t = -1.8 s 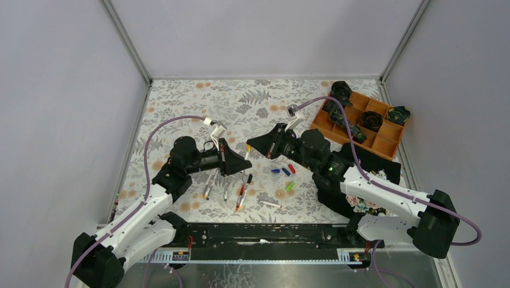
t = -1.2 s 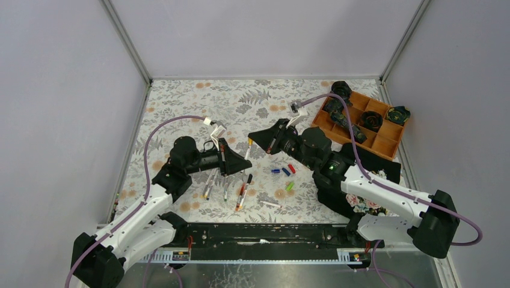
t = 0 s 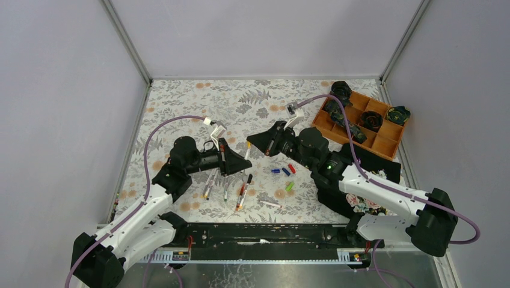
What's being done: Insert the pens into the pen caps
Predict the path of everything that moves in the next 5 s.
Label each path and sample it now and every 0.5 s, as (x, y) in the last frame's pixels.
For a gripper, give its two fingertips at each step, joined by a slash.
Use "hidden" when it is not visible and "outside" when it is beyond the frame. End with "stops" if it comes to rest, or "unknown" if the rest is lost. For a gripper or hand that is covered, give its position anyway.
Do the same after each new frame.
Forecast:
yellow pen cap: (249, 145) (249, 148) (249, 151) (247, 157) (245, 153) (242, 149) (244, 148) (245, 150) stops
short white marker: (270, 204) (270, 204) (270, 204) (270, 204) (270, 204) (270, 204) hidden hidden hidden (257, 165) (259, 168)
robot's left gripper: (252, 163)/(252, 163) (252, 163)/(253, 163) (253, 164)/(253, 165) (252, 170)/(252, 170) (249, 174)/(250, 175) (244, 165)/(244, 165) (245, 161)/(246, 161) (240, 164)/(246, 164) (232, 157)/(241, 156) (253, 175)/(259, 176) (263, 169)/(265, 169)
robot's right gripper: (249, 137)/(249, 137) (250, 141)/(250, 141) (250, 145)/(250, 145) (249, 151)/(249, 151) (249, 157)/(249, 157) (262, 175)/(275, 171) (265, 201)/(272, 195) (263, 205)/(267, 199) (267, 196)/(267, 196) (259, 158)/(259, 158) (260, 162)/(260, 162)

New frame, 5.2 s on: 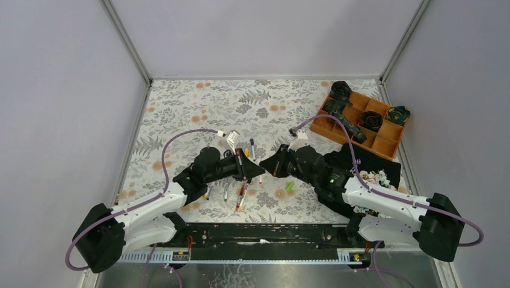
short white marker: (261, 170) (248, 162) (232, 154) (230, 156) (229, 157) (229, 157) (239, 161) (245, 163) stops
blue marker cap: hidden (276, 171) hidden hidden hidden hidden hidden hidden (249, 139) stops
robot's left gripper: (265, 170)/(265, 170) (251, 162)/(252, 162) (235, 152)/(235, 152) (233, 153)/(234, 153) (233, 153)/(233, 153) (232, 153)/(233, 153) (243, 159)/(243, 159) (250, 160)/(250, 161) stops
robot's right gripper: (261, 163)/(261, 163) (270, 162)/(279, 161) (272, 175)/(281, 174) (265, 173)/(276, 172) (266, 166)/(277, 165) (270, 162)/(274, 162) (276, 162)/(276, 162) (259, 141)/(259, 141) (249, 138)/(249, 138) stops

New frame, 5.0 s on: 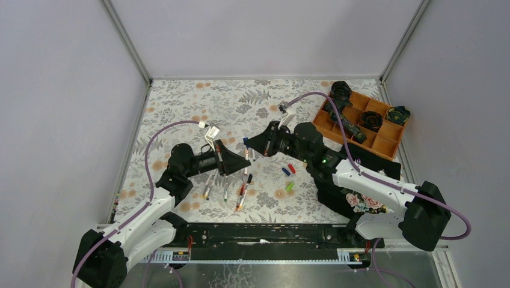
blue marker cap: (245, 141) (245, 143) (246, 146) (246, 149) (248, 152) (250, 157) (252, 162) (250, 172) stops
robot's left gripper: (251, 161)/(251, 162) (251, 162)/(251, 162) (251, 164)/(251, 164) (251, 164)/(251, 164) (250, 165)/(250, 165) (242, 155)/(243, 155) (239, 167)/(244, 166) (215, 168)/(221, 166) (204, 175)/(207, 174) stops
robot's right gripper: (247, 141)/(247, 141) (246, 143)/(246, 143) (247, 149)/(247, 149) (245, 151)/(245, 151) (245, 154)/(245, 154) (256, 167)/(268, 164) (271, 169)/(285, 167) (271, 170)/(286, 168) (273, 172)/(288, 170) stops

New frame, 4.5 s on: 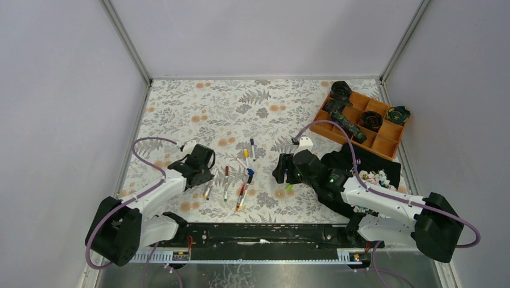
white pen with red tip: (208, 183) (208, 183) (213, 181) (237, 173) (253, 182) (256, 180) (255, 178) (250, 175) (246, 172) (247, 172) (256, 174)
robot's left gripper: (204, 177)/(207, 176) (205, 179)/(208, 178) (207, 178)/(207, 178) (243, 166)/(243, 166) (258, 175)/(258, 175) (260, 175)/(262, 176) (262, 176)/(262, 177) (250, 170)/(251, 170) (250, 169)/(250, 169) (250, 169)/(250, 169) (262, 170)/(262, 170)
robot's right gripper: (274, 172)/(289, 171) (274, 173)/(289, 171) (273, 172)/(288, 171) (261, 164)/(273, 163) (254, 162)/(261, 161) (257, 164)/(257, 164) (259, 163)/(265, 164) (283, 163)/(290, 161) (288, 165)/(291, 163) (293, 164)/(293, 164) (287, 134)/(287, 134)

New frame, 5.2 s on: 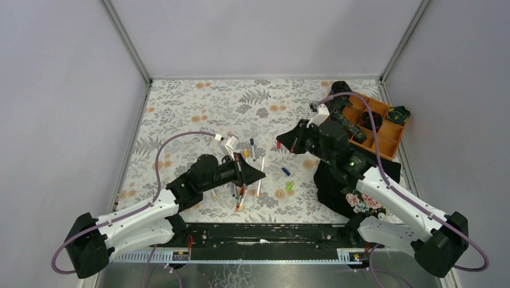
red pen cap: (279, 144) (270, 146) (267, 149) (267, 151) (267, 152) (267, 152) (267, 153) (268, 157) (266, 161) (267, 165) (268, 170)
robot's right gripper: (279, 137)/(279, 137) (268, 138)/(268, 138) (267, 142)/(267, 142) (266, 144)/(266, 144) (267, 144)/(267, 144) (267, 144)/(267, 144) (267, 145)/(267, 145) (268, 150)/(268, 150) (267, 154)/(267, 154) (266, 161)/(266, 161) (277, 168)/(289, 167)

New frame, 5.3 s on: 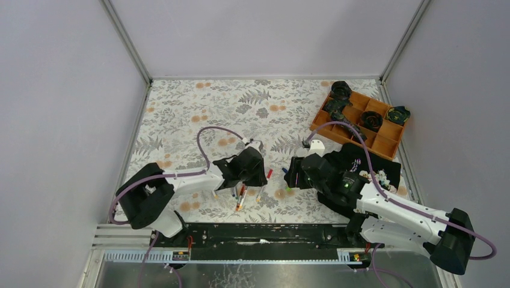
white pen with red tip: (264, 185) (276, 194) stops
red pen cap: (269, 173) (284, 183) stops
thin white pen: (212, 188) (212, 188) (212, 188) (237, 181) (260, 187) (260, 186) (258, 182) (250, 168) (249, 170) stops
robot's left gripper: (262, 181)/(266, 181) (225, 176)/(234, 173) (207, 187)/(210, 186) (235, 179)/(236, 179) (262, 188)/(262, 188) (263, 187)/(267, 189) (261, 184)/(262, 184) (251, 175)/(251, 175) (250, 178)/(250, 178) stops
robot's right gripper: (285, 176)/(298, 175) (286, 177)/(300, 176) (284, 180)/(298, 178) (272, 174)/(287, 174) (257, 166)/(267, 167) (259, 169)/(259, 169) (263, 168)/(271, 168) (285, 180)/(292, 180) (282, 176)/(289, 175) (279, 177)/(288, 176) (277, 168)/(289, 167)

